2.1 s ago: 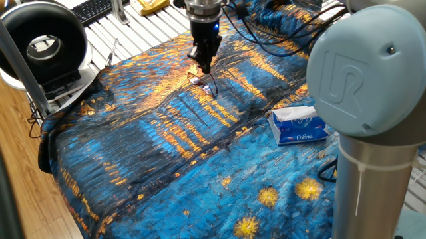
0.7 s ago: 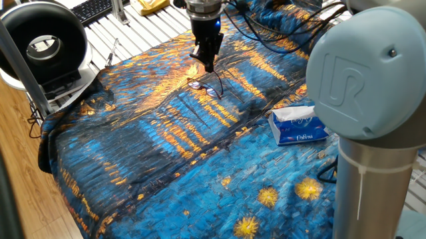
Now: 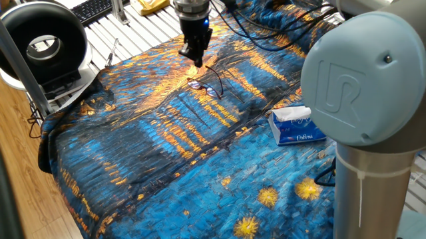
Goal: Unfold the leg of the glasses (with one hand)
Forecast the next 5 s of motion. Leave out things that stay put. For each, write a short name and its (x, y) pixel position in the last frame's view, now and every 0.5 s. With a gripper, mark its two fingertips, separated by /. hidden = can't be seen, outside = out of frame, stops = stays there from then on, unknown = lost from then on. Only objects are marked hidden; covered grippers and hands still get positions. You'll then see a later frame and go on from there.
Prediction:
gripper: (199, 66)/(200, 66) (188, 67)/(192, 63) (187, 70)/(193, 64) (188, 75)/(194, 68) (191, 78)/(197, 71) (192, 81)/(199, 75) (195, 84)/(200, 79) (198, 86)/(203, 80) (199, 86)/(204, 81) stops

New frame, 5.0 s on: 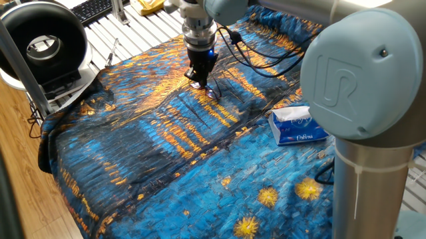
dark-framed eyeglasses: (206, 83) (206, 82) (210, 81) (214, 80) (219, 80) (224, 80) (232, 80) (234, 79) (233, 78) (232, 76) (234, 80)
gripper: (202, 86)/(203, 84) (202, 83)/(202, 83) (204, 78)/(205, 77) (207, 73)/(207, 72) (212, 71)/(213, 70) (222, 69)/(222, 68) (227, 67)/(228, 67) (229, 65)/(229, 65) (228, 65)/(228, 65) (227, 63)/(227, 63) (230, 68)/(230, 67)

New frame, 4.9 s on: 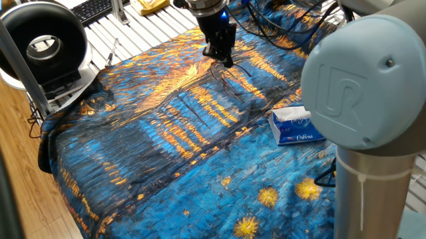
dark-framed eyeglasses: (234, 80) (237, 83) (237, 86) (235, 87) (230, 86) (225, 87) (219, 87) (213, 87) stops
gripper: (228, 65)/(228, 65) (232, 70)/(233, 70) (233, 73)/(233, 72) (230, 74)/(230, 73) (224, 74)/(225, 73) (214, 77)/(219, 72) (207, 79)/(212, 72) (202, 77)/(208, 71) (197, 78)/(203, 73) (195, 74)/(196, 74) (179, 63)/(179, 63)

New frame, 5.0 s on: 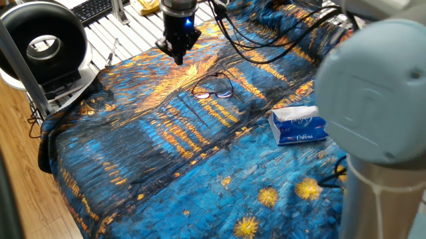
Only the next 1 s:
gripper: (180, 65)/(180, 64) (174, 53)/(175, 53) (178, 53)/(179, 53)

